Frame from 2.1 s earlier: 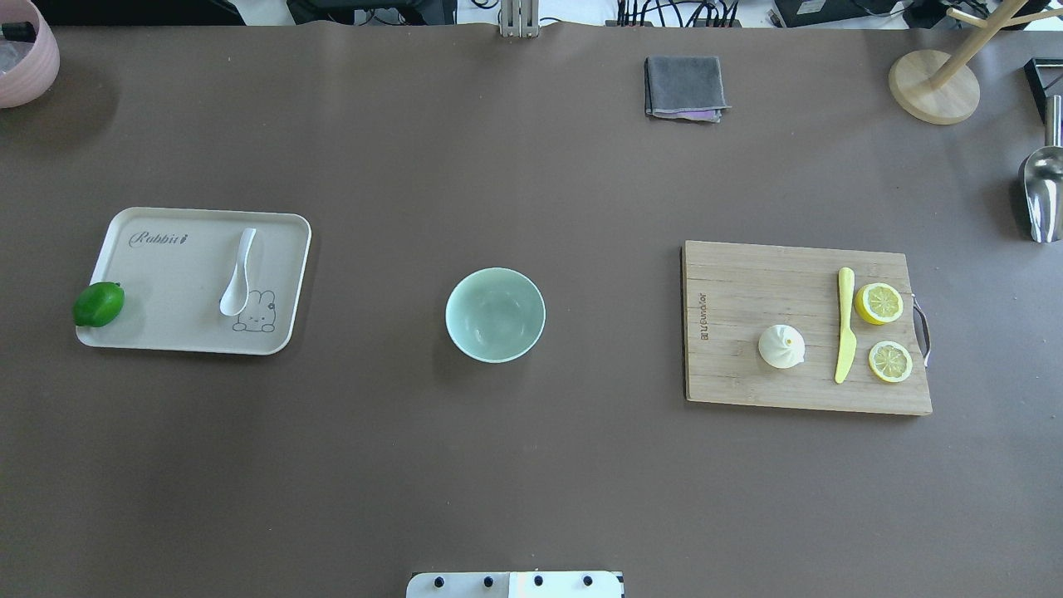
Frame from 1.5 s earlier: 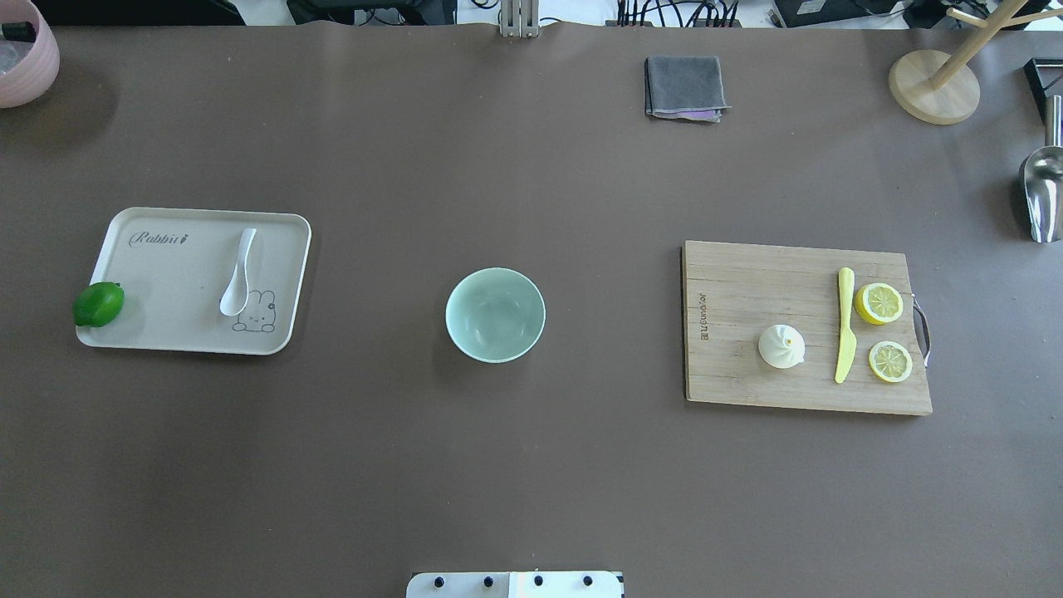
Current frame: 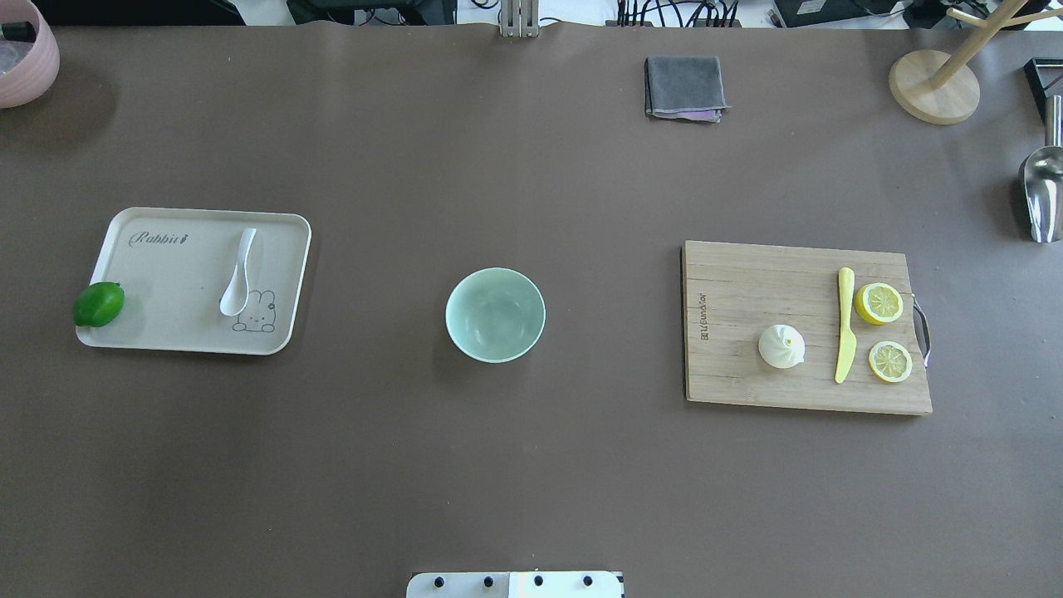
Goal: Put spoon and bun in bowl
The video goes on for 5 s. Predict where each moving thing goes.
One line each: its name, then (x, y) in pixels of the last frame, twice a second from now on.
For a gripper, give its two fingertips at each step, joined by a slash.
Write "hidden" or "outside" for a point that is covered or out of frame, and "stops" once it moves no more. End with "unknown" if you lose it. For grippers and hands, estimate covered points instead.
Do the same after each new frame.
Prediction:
robot's left gripper: outside outside outside outside outside/(50, 197) (114, 196)/(166, 197) (150, 207)/(207, 212) (181, 247)/(236, 255) (204, 249)/(256, 258) (221, 248)/(257, 254) (227, 247)/(255, 252)
robot's right gripper: outside outside outside outside outside outside outside outside (1038, 212)/outside (1023, 204)/outside (1018, 197)/outside

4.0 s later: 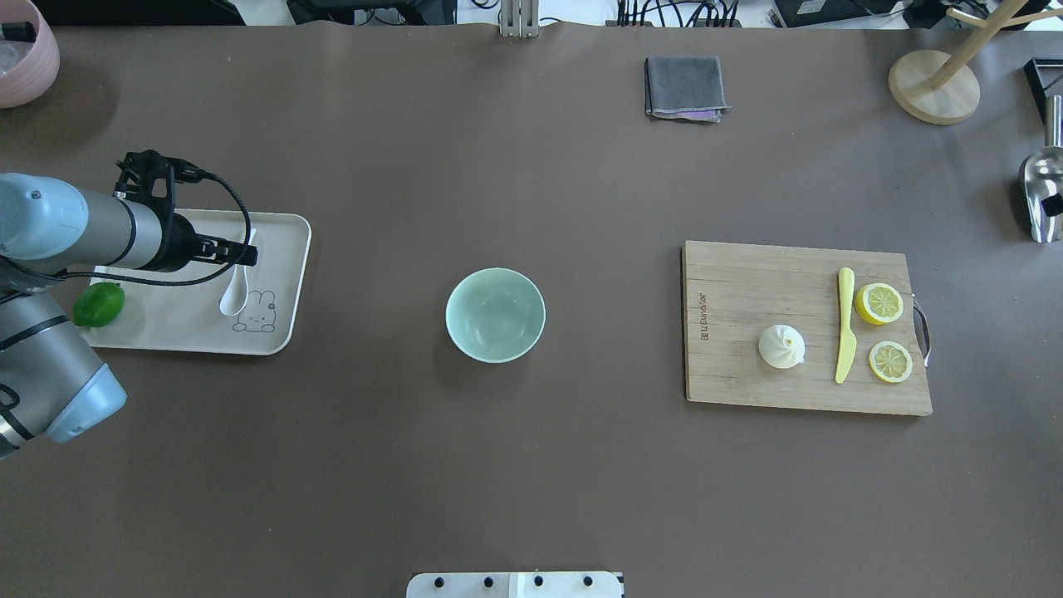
white ceramic spoon: (239, 274) (239, 274) (239, 274) (248, 264) (259, 250) (271, 238) (332, 248) (394, 257) (456, 267) (468, 274) (479, 281)
robot's left gripper: (205, 249)/(256, 258) (221, 248)/(256, 254) (227, 247)/(255, 252) (238, 253)/(261, 257) (245, 253)/(255, 254) (286, 214)/(296, 215) (376, 208)/(387, 208) (427, 223)/(438, 221) (457, 244)/(468, 242) (476, 256)/(487, 255) (480, 259)/(491, 258)
robot's right gripper: (1038, 212)/outside (1023, 204)/outside (1018, 197)/outside (1018, 196)/outside (1016, 195)/outside (982, 202)/(1038, 202) (884, 219)/(944, 224) (772, 278)/(832, 285) (741, 322)/(802, 325) (752, 336)/(811, 338) (759, 342)/(792, 343)

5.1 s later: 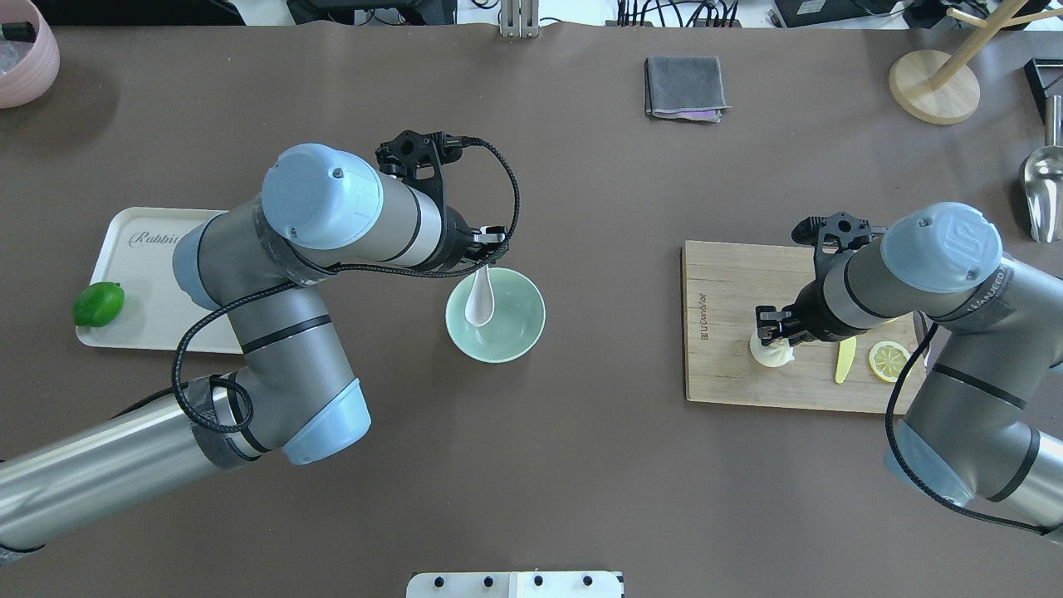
white ceramic spoon: (482, 282) (489, 280) (495, 278) (500, 289) (495, 295) stops
white steamed bun: (772, 346) (759, 327) (745, 310) (740, 301) (739, 294) (729, 289) (690, 277) (613, 259) (560, 280) (506, 301) (502, 337)
robot's left gripper: (481, 258)/(492, 257) (483, 254)/(494, 253) (495, 256)/(505, 255) (502, 267)/(513, 266) (494, 273)/(504, 272) (479, 276)/(512, 274) (401, 232)/(460, 232) (251, 146)/(312, 163) (148, 114)/(214, 134) (114, 106)/(180, 128) (57, 108)/(127, 132)
robot's right gripper: (758, 341)/(785, 342) (752, 327)/(763, 328) (741, 305)/(748, 306) (739, 295)/(746, 295) (737, 288)/(744, 289) (731, 284)/(738, 285) (692, 271)/(699, 272) (603, 247)/(611, 248) (523, 251)/(530, 252) (496, 294)/(504, 294) (476, 300)/(515, 300)

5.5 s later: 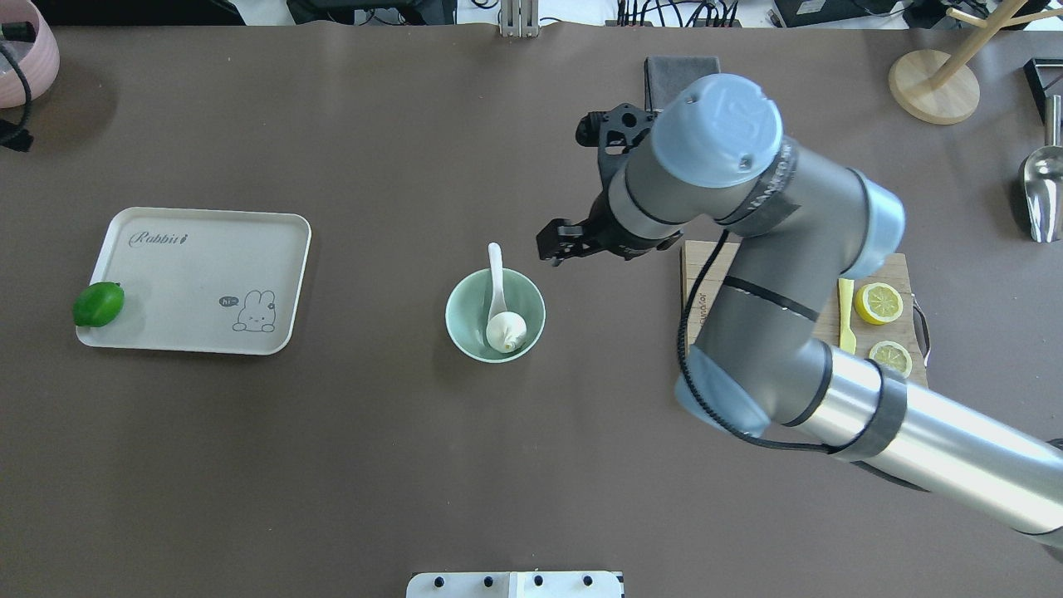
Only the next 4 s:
robot's left gripper: outside/(29, 143) outside outside outside outside outside outside outside outside
robot's right gripper: (553, 260)/(619, 255) (758, 204)/(820, 192) (903, 214)/(970, 204) (1048, 249)/outside outside outside outside outside outside

